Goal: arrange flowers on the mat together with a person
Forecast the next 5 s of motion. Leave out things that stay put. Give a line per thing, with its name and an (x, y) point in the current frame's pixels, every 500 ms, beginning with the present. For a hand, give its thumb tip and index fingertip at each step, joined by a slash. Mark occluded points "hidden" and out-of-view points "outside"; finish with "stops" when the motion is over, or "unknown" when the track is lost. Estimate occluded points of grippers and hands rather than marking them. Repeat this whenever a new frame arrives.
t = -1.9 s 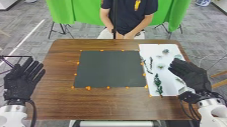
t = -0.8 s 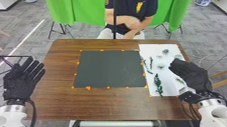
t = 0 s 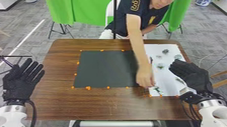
leafy green sprig: (155, 86) (89, 77) stops
olive green forked sprig: (186, 83) (186, 83) (186, 83) (186, 83) (186, 83) (186, 83) (186, 83) (186, 84) (185, 80) (163, 68) (131, 65)
left robot hand: (17, 65)/(29, 59) (15, 66)/(28, 60) (14, 67)/(28, 60) (14, 68)/(28, 61) (15, 68)/(29, 62) (15, 69)/(29, 63) (16, 70)/(30, 63) (17, 70)/(31, 64) (18, 70)/(32, 64) (20, 70)/(34, 64) (33, 67)/(46, 62)
right robot hand: (178, 63)/(175, 60) (178, 64)/(175, 61) (178, 65)/(175, 61) (181, 68)/(181, 61) (186, 74)/(192, 70) (194, 81)/(204, 78) (195, 85)/(205, 82) (190, 88)/(197, 85) (188, 86)/(194, 83) (167, 74)/(172, 71) (136, 70)/(140, 66)
human hand (person's right) on the left: (151, 85)/(154, 85) (89, 76)/(85, 77) (111, 65)/(108, 68) (121, 46)/(120, 49) (122, 36)/(122, 39) (121, 36)/(122, 39) stops
human hand (person's left) on the right: (131, 36)/(129, 39) (128, 36)/(126, 38) (129, 36)/(127, 39) (126, 36)/(125, 39) stops

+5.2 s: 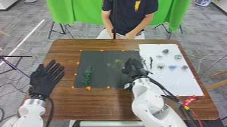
olive green forked sprig: (117, 67) (107, 75) (106, 75) (106, 76) stops
dark V-shaped stem: (147, 65) (147, 65) (147, 65) (147, 65) (147, 65) (147, 65) (147, 65) (147, 65) (147, 65) (147, 65) (143, 68)
left robot hand: (41, 65)/(54, 61) (40, 66)/(53, 62) (39, 67)/(52, 63) (38, 69)/(51, 64) (38, 69)/(50, 65) (37, 70)/(50, 66) (35, 71)/(47, 66) (31, 71)/(44, 67) (23, 70)/(37, 65) (19, 69)/(34, 64) (19, 69)/(34, 63)
right robot hand: (122, 71)/(126, 67) (111, 83)/(113, 76) (109, 83)/(113, 77) (108, 83)/(113, 78) (108, 84)/(112, 77) (108, 86)/(111, 77) (112, 80)/(116, 73) (119, 69)/(123, 67) (146, 59)/(145, 53) (168, 62)/(170, 54) (175, 65)/(180, 57)
human hand (person's right) on the left: (120, 37)/(120, 40) (120, 37)/(120, 40) (120, 37)/(120, 40) (120, 37)/(120, 40) (120, 37)/(120, 40) (120, 37)/(120, 40) (120, 37)/(120, 40) (120, 37)/(120, 40) (120, 37)/(121, 40) (135, 42)/(135, 45) (138, 64)/(136, 65)

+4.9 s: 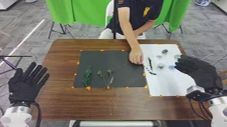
dark V-shaped stem: (148, 66) (126, 77) stops
white flower head: (161, 66) (161, 66) (161, 66) (161, 66) (161, 66) (160, 66) (157, 66) (153, 65) (115, 70) hidden (84, 76)
left robot hand: (19, 69)/(34, 63) (19, 68)/(34, 62) (19, 68)/(33, 62) (19, 68)/(33, 62) (19, 68)/(33, 62) (19, 68)/(33, 62) (19, 69)/(34, 63) (19, 69)/(34, 64) (26, 68)/(40, 63) (32, 67)/(44, 62) (32, 67)/(45, 62)
right robot hand: (176, 65)/(181, 56) (174, 65)/(176, 59) (167, 64)/(170, 56) (163, 64)/(165, 56) (159, 65)/(160, 55) (156, 66)/(155, 55) (154, 66)/(153, 58) (152, 67)/(150, 61) (115, 72)/(112, 67) (85, 78)/(80, 72) (85, 78)/(80, 72)
human hand (person's right) on the left: (142, 62)/(139, 64) (123, 71)/(121, 72) (149, 34)/(153, 36) (139, 35)/(141, 37) (128, 36)/(129, 38) (120, 37)/(120, 40) stops

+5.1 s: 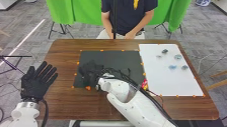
light blue flower head: (172, 67) (172, 67) (172, 67) (172, 67) (172, 67) hidden hidden hidden hidden hidden (98, 63)
left robot hand: (32, 67)/(45, 62) (35, 66)/(48, 61) (38, 64)/(51, 60) (37, 64)/(50, 60) (35, 65)/(48, 60) (32, 66)/(45, 61) (28, 67)/(41, 62) (24, 68)/(38, 62) (18, 67)/(33, 61) stops
right robot hand: (85, 78)/(80, 72) (82, 72)/(78, 66) (75, 76)/(71, 69) (78, 77)/(73, 70) (82, 76)/(78, 70) (95, 69)/(90, 62) (113, 56)/(109, 48) (131, 44)/(127, 35) (147, 56)/(148, 48) (161, 55)/(164, 46) (161, 57)/(164, 49)
human hand (person's right) on the left: (120, 37)/(120, 40) (120, 37)/(120, 40) (120, 37)/(120, 40) (120, 37)/(120, 40) (120, 37)/(120, 40) (121, 36)/(121, 39) (124, 36)/(124, 39) (126, 36)/(126, 39) (162, 48)/(166, 48) (161, 66)/(164, 66) (107, 63)/(105, 62)

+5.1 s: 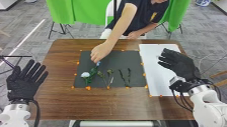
small grey-blue flower head: hidden hidden (184, 67) (185, 68) (185, 68) (179, 67) (148, 64) (118, 61) (107, 64) (101, 68) (100, 71)
left robot hand: (17, 67)/(32, 60) (16, 67)/(31, 61) (15, 68)/(30, 62) (16, 68)/(31, 62) (17, 69)/(31, 63) (18, 70)/(32, 64) (22, 69)/(36, 64) (26, 69)/(40, 64) (29, 69)/(42, 64) (31, 69)/(43, 64) (24, 67)/(38, 63)
right robot hand: (161, 58)/(165, 50) (161, 56)/(163, 48) (182, 55)/(183, 46) (183, 60)/(183, 53) (184, 66)/(184, 59) (179, 70)/(178, 64) (149, 67)/(147, 61) (119, 63)/(116, 57) (107, 66)/(105, 60) (100, 71)/(99, 63) (101, 73)/(99, 67)
human hand (person's right) on the left: (96, 62)/(93, 61) (133, 43)/(130, 47) (121, 37)/(121, 40) stops

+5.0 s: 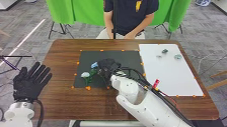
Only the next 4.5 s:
small grey-blue flower head: (100, 71) (102, 71) (102, 72) hidden (103, 66) hidden hidden (100, 70) stops
left robot hand: (24, 67)/(38, 63) (20, 67)/(34, 62) (21, 66)/(32, 60) (21, 66)/(31, 61) (20, 65)/(32, 60) (21, 66)/(33, 61) (21, 67)/(34, 62) (21, 67)/(34, 62) (16, 69)/(29, 63) (15, 69)/(28, 63)
right robot hand: (101, 73)/(99, 67) (103, 73)/(100, 67) (103, 74)/(99, 69) (101, 72)/(99, 65) (101, 66)/(99, 56) (100, 70)/(98, 61) (102, 65)/(103, 57) (104, 58)/(109, 51) (139, 52)/(138, 42) (176, 58)/(178, 47)
human hand (person's right) on the left: (121, 37)/(121, 40) (121, 37)/(121, 40) (121, 37)/(121, 40) (121, 37)/(121, 40) (121, 37)/(121, 40) (121, 37)/(121, 40) (121, 37)/(121, 40) (121, 37)/(121, 40) (122, 37)/(122, 40) (157, 58)/(160, 58)

